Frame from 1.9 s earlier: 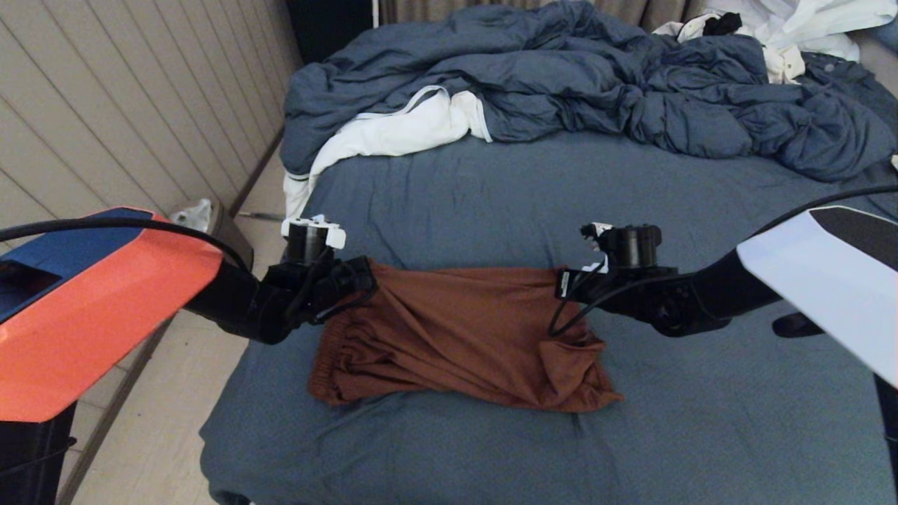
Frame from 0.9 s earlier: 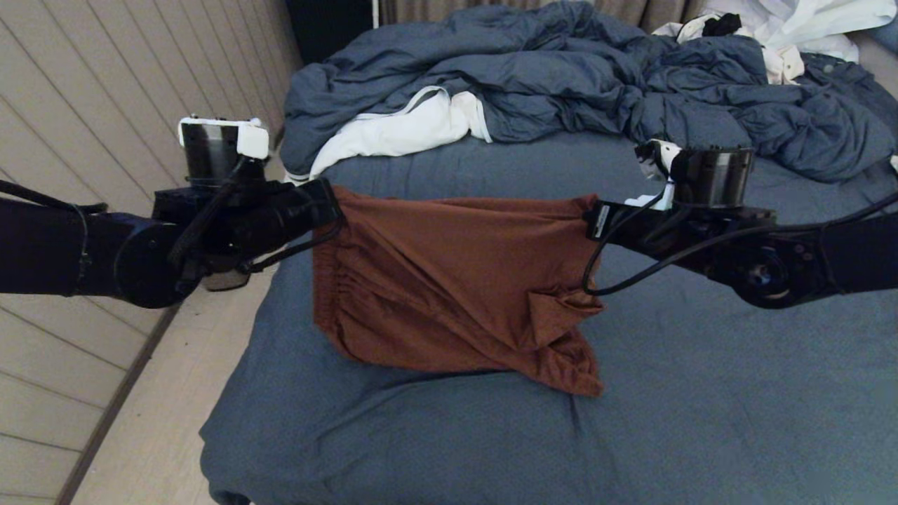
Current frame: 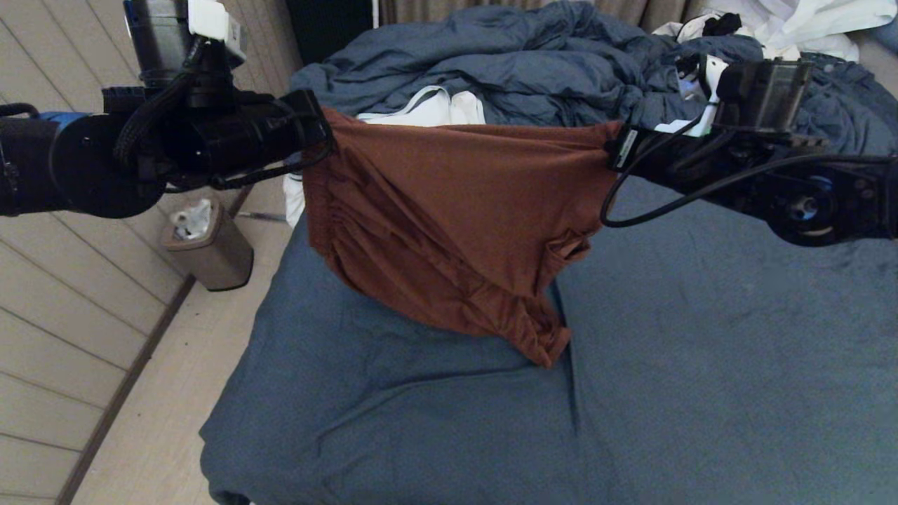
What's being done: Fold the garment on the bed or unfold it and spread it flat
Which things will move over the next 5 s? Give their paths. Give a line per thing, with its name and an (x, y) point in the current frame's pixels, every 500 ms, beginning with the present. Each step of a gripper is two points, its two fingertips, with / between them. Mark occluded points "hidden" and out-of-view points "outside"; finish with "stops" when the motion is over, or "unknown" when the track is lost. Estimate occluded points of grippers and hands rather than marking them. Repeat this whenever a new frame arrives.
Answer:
rust-brown shorts: (456, 224) (456, 188) (452, 161) (445, 185) (439, 209) (430, 228) (415, 239) (400, 250) (382, 254) (363, 255) (362, 266)
robot's left gripper: (312, 124)/(315, 123) (315, 87)/(317, 86) (293, 55)/(296, 54) (241, 50)/(244, 49) (215, 78)/(218, 77) (217, 82)/(220, 81) (220, 79)/(223, 78) (151, 78)/(155, 77) (88, 36)/(91, 35) outside outside
robot's right gripper: (613, 146)/(615, 147) (619, 108)/(621, 109) (631, 90)/(633, 91) (656, 109)/(658, 109) (664, 142)/(667, 143) (652, 154)/(654, 154) (650, 164)/(652, 164) (671, 210)/(672, 209) (684, 236)/(686, 236) (731, 237)/(731, 236) (752, 253)/(752, 251)

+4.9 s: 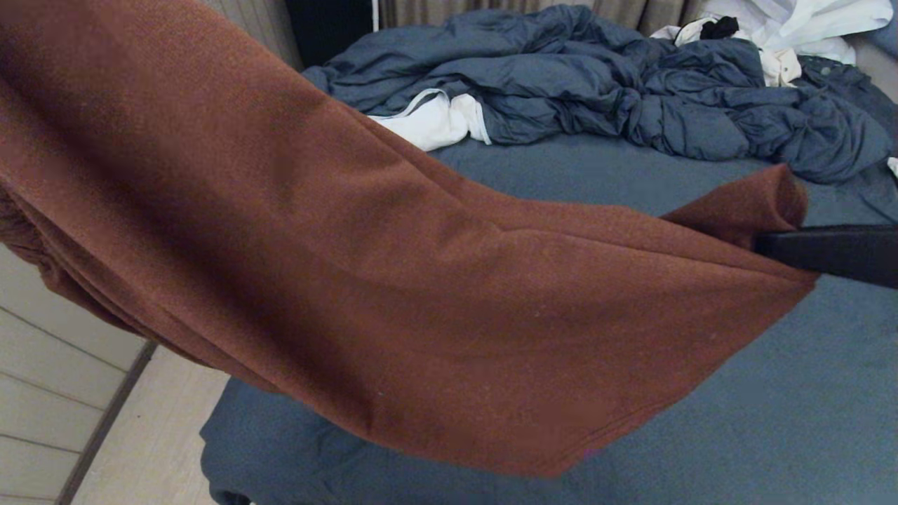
rust-brown shorts: (358, 267) (390, 261) (422, 255) (439, 267) (444, 283) (446, 293) (446, 300) (445, 304) stops
robot's left gripper: outside outside (265, 10)/(269, 8) (348, 90)/(351, 90) (363, 116)/(365, 116) (381, 162)/(382, 162) (383, 184)/(396, 182) (371, 184)/(409, 180) (331, 195)/(381, 186) (273, 237)/(331, 219) (257, 246)/(318, 225)
robot's right gripper: (753, 248)/(752, 246) (690, 246)/(691, 245) (637, 215)/(639, 215) (617, 228)/(619, 229) (600, 227)/(602, 227) (593, 239)/(595, 239) (587, 248)/(589, 248) (587, 248)/(588, 249) (601, 260)/(603, 260) (618, 270)/(619, 271) (612, 273)/(638, 278)

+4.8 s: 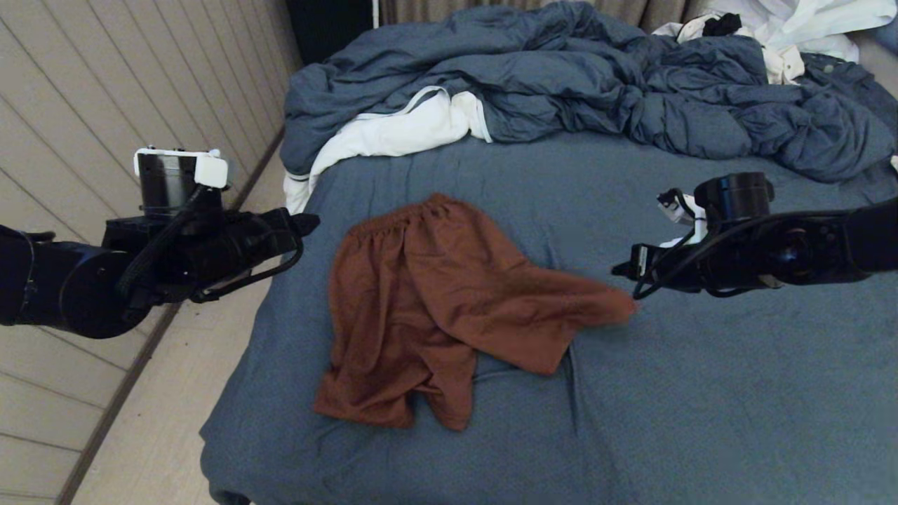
robot's left gripper: (258, 241)/(319, 221) (262, 275)/(324, 254) (305, 345)/(345, 337) (376, 389)/(377, 389) (384, 399)/(409, 401) (368, 405)/(418, 411) (355, 424)/(416, 435) (363, 415)/(424, 423) (355, 407)/(401, 411) (370, 408)/(372, 408) (368, 426)/(370, 426)
robot's right gripper: (615, 275)/(629, 278) (603, 277)/(641, 283) (534, 333)/(560, 329) (504, 372)/(506, 371) (474, 402)/(489, 394) (454, 403)/(491, 383) (444, 407)/(490, 384) (436, 407)/(486, 385) (446, 401)/(476, 389) (461, 396)/(463, 395) (470, 402)/(471, 402)

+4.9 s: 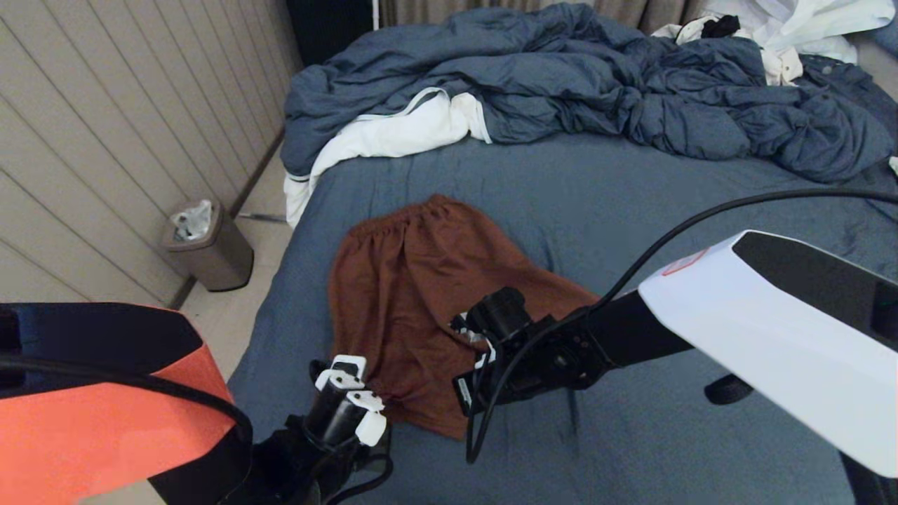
rust-brown shorts: (446, 314) (444, 327) (440, 337) stops
robot's left gripper: (368, 421)/(370, 422) (361, 471)/(364, 472) (364, 483)/(384, 491) (354, 449)/(405, 469) (323, 379)/(388, 391) (298, 341)/(363, 350) (312, 335)/(315, 336) (299, 323)/(300, 323) (187, 319)/(189, 319) outside outside
robot's right gripper: (468, 401)/(469, 400) (483, 414)/(485, 413) (478, 427)/(495, 416) (468, 426)/(507, 403) (464, 400)/(513, 373) (471, 378)/(515, 355) (494, 365)/(497, 363) (495, 361)/(496, 360) (533, 330)/(535, 329) (691, 366)/(694, 365) outside

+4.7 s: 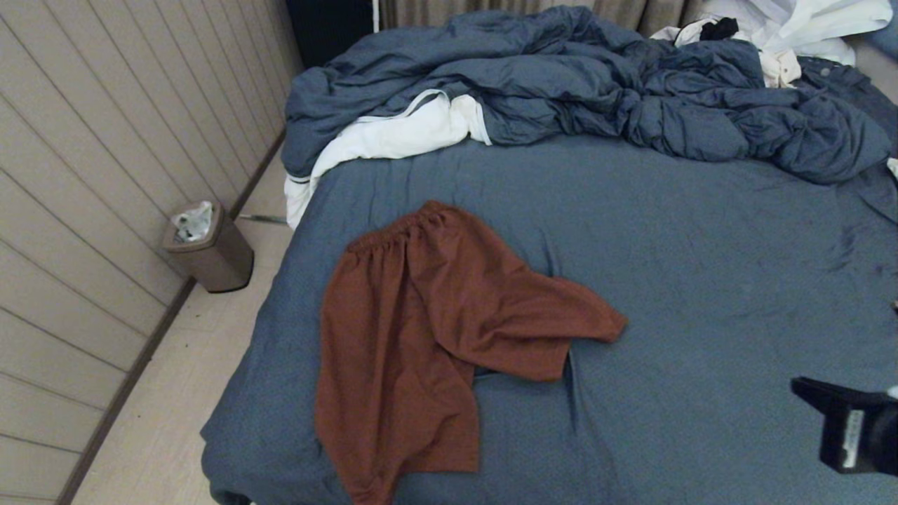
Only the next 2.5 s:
robot's right gripper: (796, 388)/(799, 388) outside outside outside stops

